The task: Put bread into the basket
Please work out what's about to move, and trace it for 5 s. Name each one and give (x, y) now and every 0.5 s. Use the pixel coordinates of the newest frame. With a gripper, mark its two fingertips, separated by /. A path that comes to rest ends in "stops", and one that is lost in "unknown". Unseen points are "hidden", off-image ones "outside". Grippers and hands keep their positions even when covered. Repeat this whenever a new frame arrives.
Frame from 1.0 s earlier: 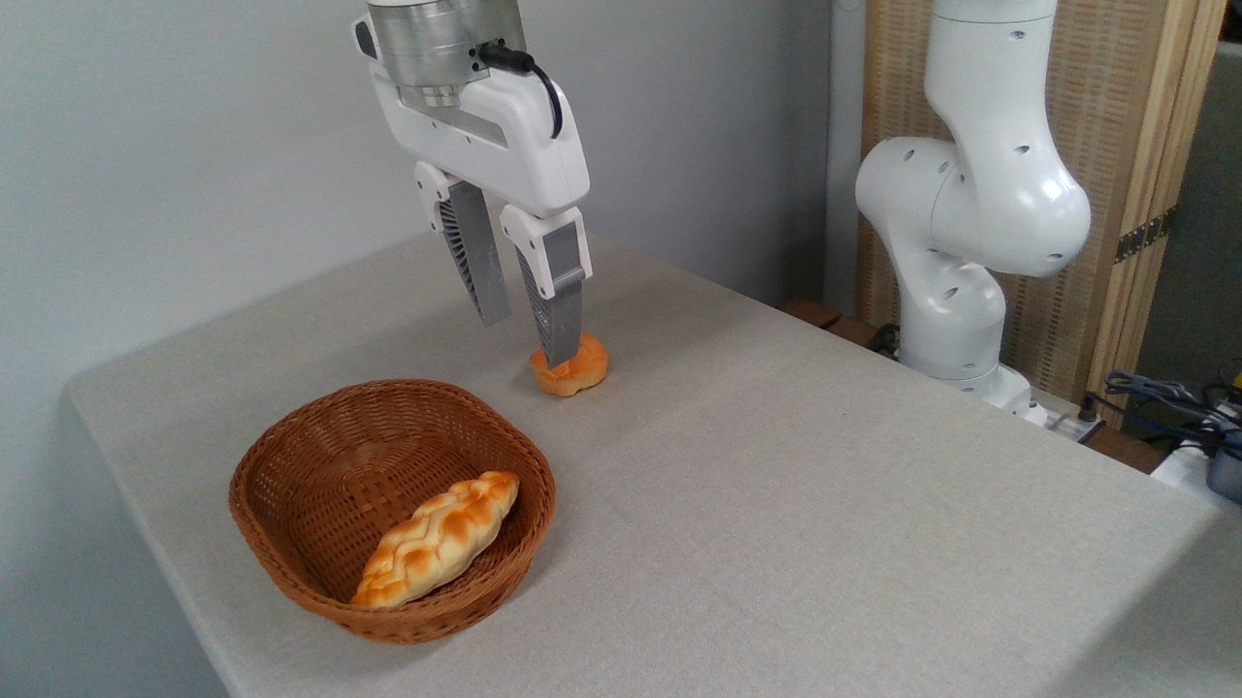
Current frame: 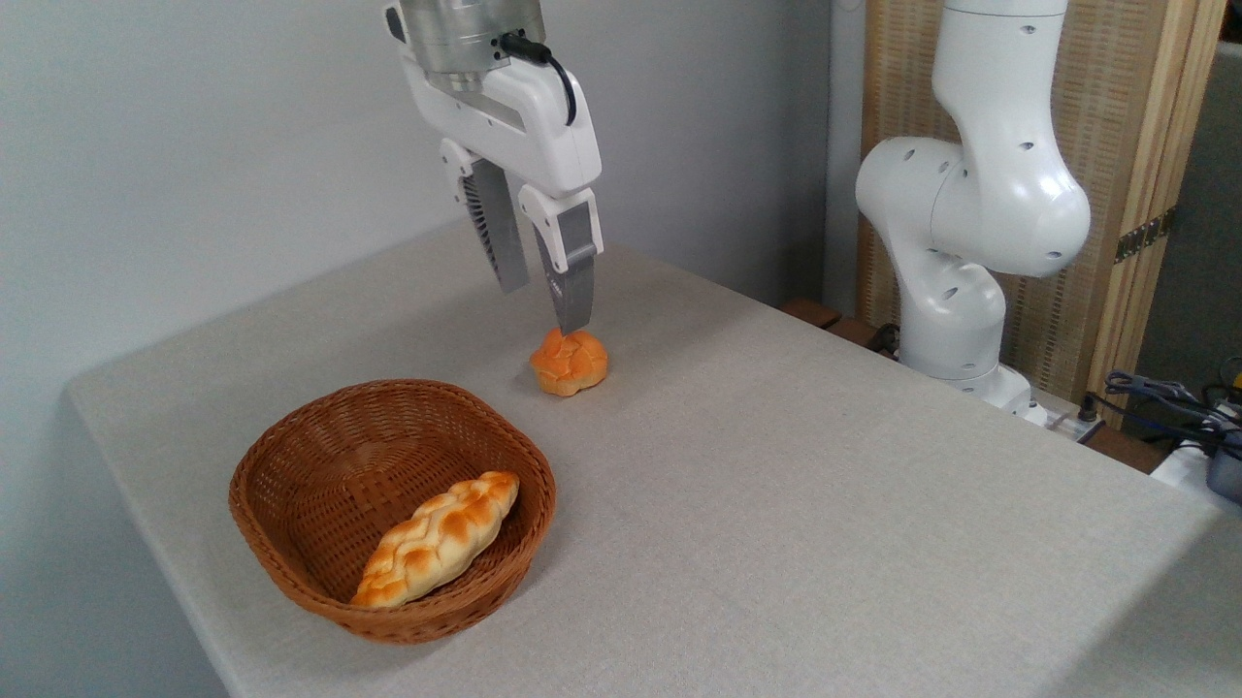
round orange bread roll: (569, 363) (568, 362) (567, 361) (567, 361) (568, 363) (569, 364) (534, 326) (422, 384) (396, 450) (396, 486) (398, 485)
robot gripper: (512, 287)/(572, 330) (530, 306)/(579, 346) (547, 326)/(585, 362) (565, 345)/(592, 378) (568, 351)/(586, 371) (569, 354)/(581, 365) (536, 313)/(549, 324) (428, 371)/(442, 382) (391, 391)/(412, 426) (385, 376)/(413, 430) (390, 339)/(425, 399)

